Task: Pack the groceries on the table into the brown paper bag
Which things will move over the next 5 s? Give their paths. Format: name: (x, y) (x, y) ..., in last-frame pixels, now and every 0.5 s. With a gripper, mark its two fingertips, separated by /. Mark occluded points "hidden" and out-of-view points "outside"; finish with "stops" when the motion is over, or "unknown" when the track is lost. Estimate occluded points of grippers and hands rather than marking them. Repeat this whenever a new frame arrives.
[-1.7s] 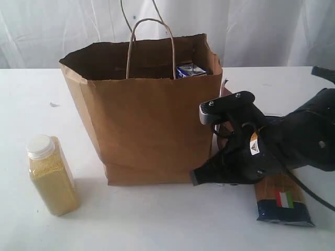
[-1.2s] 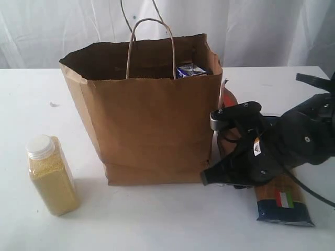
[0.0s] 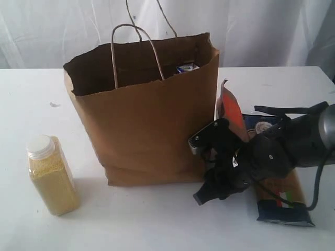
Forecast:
right gripper: (208, 178)/(231, 183) (219, 184)/(242, 189) (223, 192)/(246, 199) (189, 208)/(214, 220) (126, 200)/(152, 210) (101, 109)/(126, 112) (80, 39)/(103, 37) (75, 52)/(100, 51) (77, 73)/(102, 73) (54, 102)/(88, 115) (30, 132)/(74, 156)

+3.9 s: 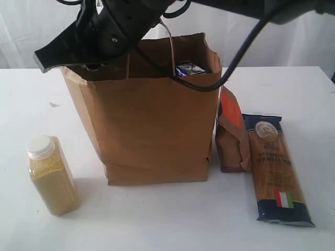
right gripper: (82, 67)/(105, 65) (58, 97)/(91, 106) (35, 126)/(76, 148) (88, 212)/(133, 235) (182, 236)/(225, 247) (195, 223)/(234, 239) (134, 226)/(179, 234) (111, 216)/(159, 226) (158, 207)/(188, 202) (233, 204)/(234, 168) outside

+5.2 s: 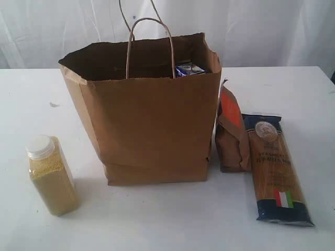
left gripper: outside outside outside outside outside outside outside (29, 139)/(32, 129) (43, 142)/(47, 131) (48, 147)/(52, 136) (44, 152)/(47, 141)

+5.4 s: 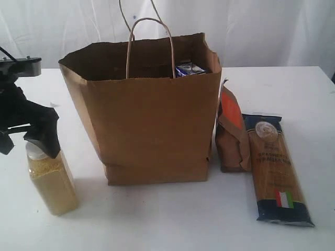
bottle of yellow grains: (52, 176) (52, 176) (51, 177) (42, 142) (33, 55) (68, 2) (88, 19) (81, 43) (81, 56) (86, 74) (100, 81)
left gripper: (54, 157)/(49, 141) (68, 163)/(39, 158) (71, 170)/(32, 166) (53, 137)/(22, 129) (35, 64)/(5, 56) outside outside (94, 33)/(67, 27) (93, 51)/(67, 43) (97, 69)/(73, 61) (114, 74)/(90, 68)

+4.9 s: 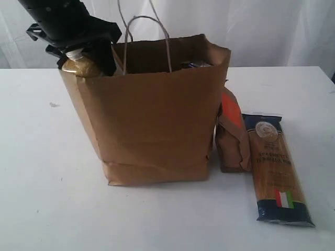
brown paper bag: (148, 109) (153, 110) (157, 113) (163, 115) stops
bottle of yellow grains: (97, 81) (107, 82) (113, 89) (120, 94) hidden hidden hidden hidden hidden hidden hidden
left gripper: (111, 74)/(87, 68) (121, 75)/(97, 70) (125, 82)/(102, 76) (132, 87)/(108, 81) (138, 85)/(111, 78) (140, 76)/(108, 71) (142, 72)/(108, 66) (127, 49)/(114, 41) outside outside outside

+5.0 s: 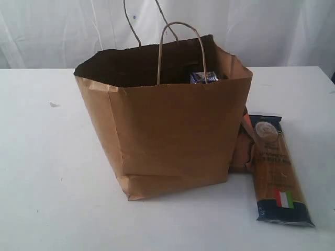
right gripper: outside outside outside outside outside outside outside outside outside (262, 75)/(270, 61) (230, 73)/(240, 79)

